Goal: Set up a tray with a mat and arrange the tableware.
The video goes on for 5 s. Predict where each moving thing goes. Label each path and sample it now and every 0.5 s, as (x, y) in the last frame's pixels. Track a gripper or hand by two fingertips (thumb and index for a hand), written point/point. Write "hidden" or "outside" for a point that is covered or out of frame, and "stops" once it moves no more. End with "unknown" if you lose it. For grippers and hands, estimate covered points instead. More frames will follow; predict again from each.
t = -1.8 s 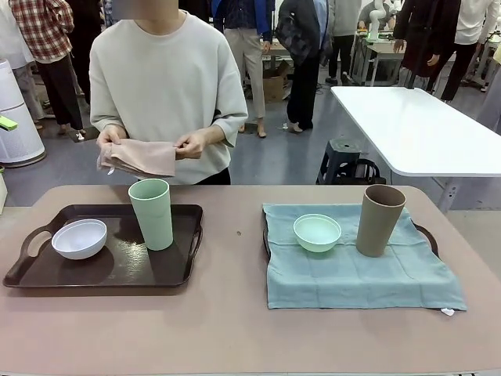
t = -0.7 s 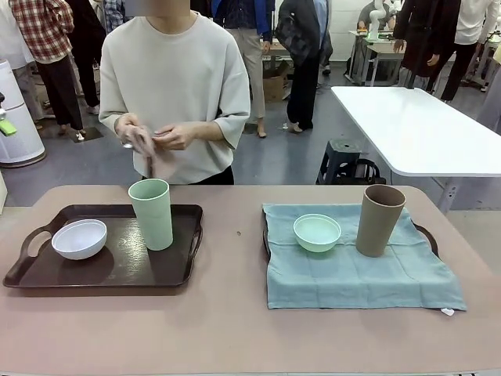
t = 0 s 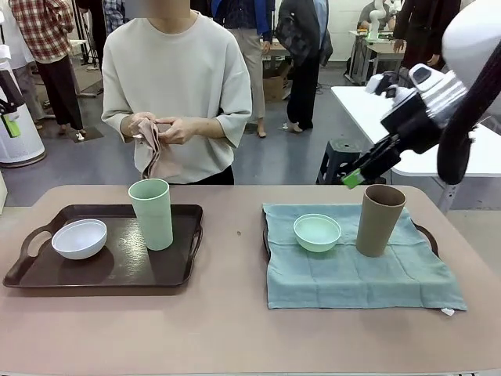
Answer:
pinkish beige cloth mat: (157, 152) (151, 154) (155, 152) (157, 153) (157, 157) (158, 150) (144, 133) (153, 141) (165, 150) (178, 159) (176, 162)
hand on the left: (153, 117)/(146, 121) (149, 115)/(144, 121) (149, 114)/(146, 121) (148, 117)/(146, 125) (124, 120)/(115, 126) (107, 103)/(99, 109) (113, 63)/(116, 74) (146, 77)/(149, 81) (146, 92)/(148, 97) (146, 107)/(148, 113) (163, 112)/(162, 120)
hand on the right: (156, 121)/(158, 135) (157, 119)/(157, 130) (158, 118)/(156, 126) (161, 123)/(160, 128) (192, 132)/(192, 138) (213, 143)/(211, 151) (200, 163)/(195, 172) (183, 146)/(179, 154) (178, 131)/(177, 138) (173, 116)/(176, 122) (173, 117)/(173, 122)
robot's left gripper: (14, 139)/outside (20, 143)/outside (41, 144)/outside (53, 170)/(13, 173) (63, 188)/(25, 190) (66, 186)/(28, 187) (65, 197)/(28, 194) (60, 216)/(24, 213) (65, 222)/(31, 217) (66, 224)/(32, 220) (72, 233)/(37, 233)
robot's right gripper: (354, 169)/(343, 184) (350, 169)/(341, 183) (320, 164)/(314, 188) (241, 167)/(236, 193) (215, 180)/(208, 201) (213, 181)/(206, 202) (195, 203)/(189, 220) (173, 206)/(173, 226) (168, 207)/(166, 227) (166, 207)/(163, 227) (156, 215)/(153, 236)

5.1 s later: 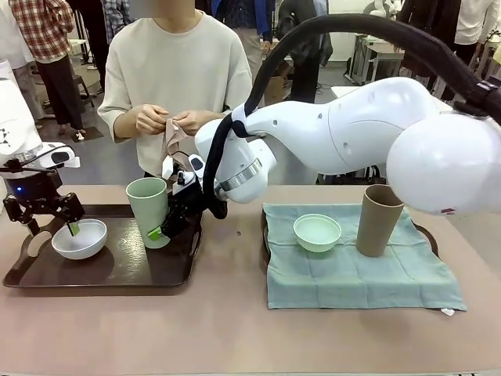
white bowl: (79, 239) (79, 239) (79, 239) (79, 238) (80, 235) (61, 218) (28, 168) (30, 172) stops
light green cup: (150, 212) (148, 210) (147, 209) (146, 209) (149, 207) (147, 178) (137, 150) (138, 153) stops
pinkish beige cloth mat: (175, 162) (173, 163) (163, 160) (159, 162) (158, 162) (156, 149) (157, 135) (148, 140) (128, 173) (108, 217) (103, 240)
hand on the left: (167, 113)/(165, 121) (165, 117)/(162, 124) (150, 112)/(143, 117) (128, 112)/(118, 116) (112, 115)/(103, 119) (85, 93)/(77, 94) (81, 70)/(78, 73) (62, 85)/(57, 86) (33, 142)/(25, 145) (8, 214)/(1, 215) (5, 232)/(5, 238)
hand on the right: (174, 117)/(173, 123) (169, 118)/(171, 124) (175, 119)/(178, 125) (192, 124)/(194, 129) (213, 128)/(214, 134) (229, 119)/(229, 125) outside outside (208, 173)/(208, 180) (190, 222)/(191, 230) (184, 239)/(186, 246)
robot's left gripper: (73, 234)/(38, 234) (78, 242)/(43, 243) (75, 246)/(49, 246) (66, 245)/(57, 245) (60, 240)/(59, 240) (43, 225)/(41, 225) (5, 175)/(3, 175) stops
robot's right gripper: (155, 215)/(152, 236) (151, 214)/(147, 233) (149, 215)/(146, 232) (146, 224)/(145, 226) (149, 218)/(148, 228) (152, 189)/(148, 207) (144, 165)/(139, 186) stops

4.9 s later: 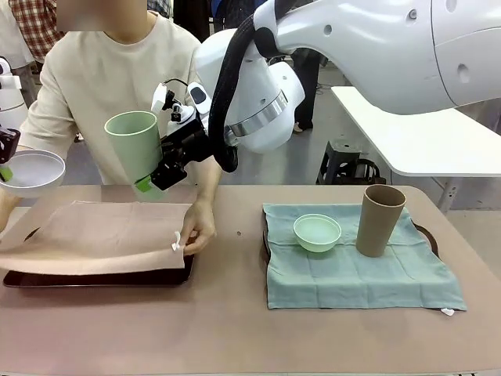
white bowl: (31, 173) (31, 174) (31, 175) (31, 175) (45, 200) (54, 216) (64, 221) (82, 226) (90, 227) (94, 233) (93, 236)
light green cup: (139, 154) (139, 154) (139, 154) (139, 154) (144, 171) (147, 181) (148, 190) (152, 205) (154, 212) stops
pinkish beige cloth mat: (103, 239) (104, 244) (105, 250) (106, 255) stops
hand on the left: (0, 236)/(0, 243) (27, 215)/(25, 219) (54, 193)/(49, 195) (81, 172)/(74, 172) (110, 186)/(107, 191) (127, 194)/(125, 201) (125, 193)/(123, 201) outside outside outside outside
hand on the right: (182, 244)/(184, 251) (196, 220)/(196, 226) (210, 196)/(208, 201) (225, 172)/(220, 175) outside outside outside outside outside outside outside
robot's left gripper: (7, 179)/(5, 179) (7, 179)/(5, 179) (7, 179)/(5, 179) (8, 182)/(6, 182) (21, 206)/(19, 206) (34, 221)/(32, 221) (44, 228)/(42, 228) (64, 232)/(62, 233) (73, 232)/(71, 233) (78, 240)/(75, 240) (82, 236)/(63, 238)
robot's right gripper: (145, 166)/(140, 187) (145, 166)/(140, 187) (145, 166)/(140, 187) (145, 167)/(140, 188) (150, 179)/(145, 199) (150, 193)/(146, 212) (151, 202)/(148, 220) (154, 213)/(152, 231) (154, 220)/(153, 238) (157, 220)/(155, 240) (165, 215)/(162, 235)

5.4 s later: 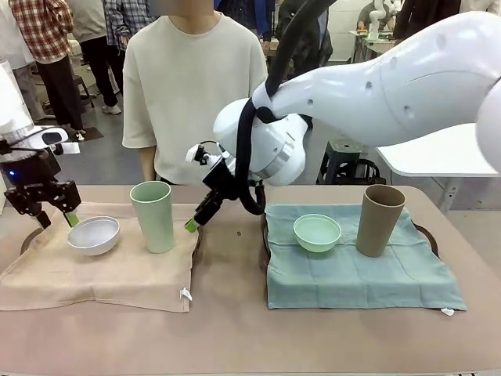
robot's left gripper: (73, 226)/(48, 228) (61, 205)/(37, 201) (74, 188)/(48, 181) (74, 190)/(48, 184) (74, 190)/(48, 184) (72, 187)/(45, 183) (37, 172)/(11, 179) (24, 166)/outside outside outside outside
robot's right gripper: (198, 213)/(188, 229) (247, 186)/(221, 198) (301, 190)/(257, 200) (295, 188)/(249, 197) (296, 188)/(250, 197) (319, 177)/(273, 181) (425, 174)/(383, 158) (459, 179)/(418, 159) outside/(490, 134) outside outside

